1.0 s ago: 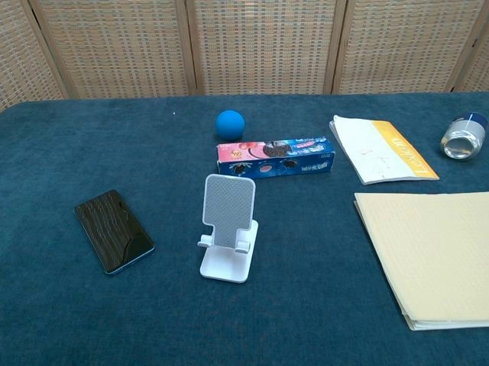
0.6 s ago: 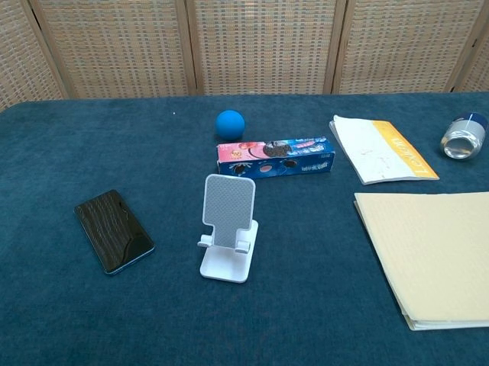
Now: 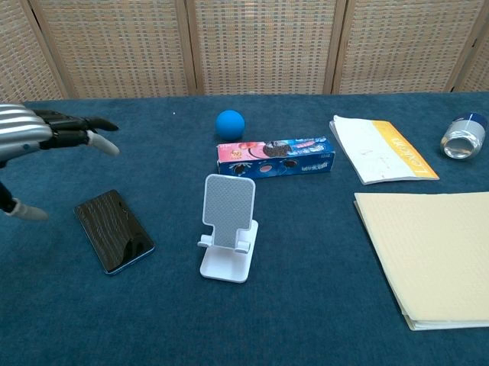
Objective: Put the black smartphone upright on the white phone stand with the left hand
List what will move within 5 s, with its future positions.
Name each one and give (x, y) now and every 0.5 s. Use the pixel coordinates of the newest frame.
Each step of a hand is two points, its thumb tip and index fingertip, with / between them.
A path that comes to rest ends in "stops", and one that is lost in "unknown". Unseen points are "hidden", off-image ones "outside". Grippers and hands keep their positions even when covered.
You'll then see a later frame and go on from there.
black smartphone: (115, 232) (115, 232) (115, 232) (114, 232) (109, 225) (105, 177) (138, 119) (183, 118) (221, 152) (240, 170) (236, 180)
left robot hand: (46, 216)/(118, 153) (75, 237)/(135, 203) (84, 246)/(141, 216) (88, 252)/(145, 226) (85, 245)/(141, 218) (83, 199)/(139, 170) (114, 146)/(174, 125) (158, 155)/(222, 150) (195, 188)/(259, 192) (212, 204)/(276, 213) (209, 213)/(274, 221)

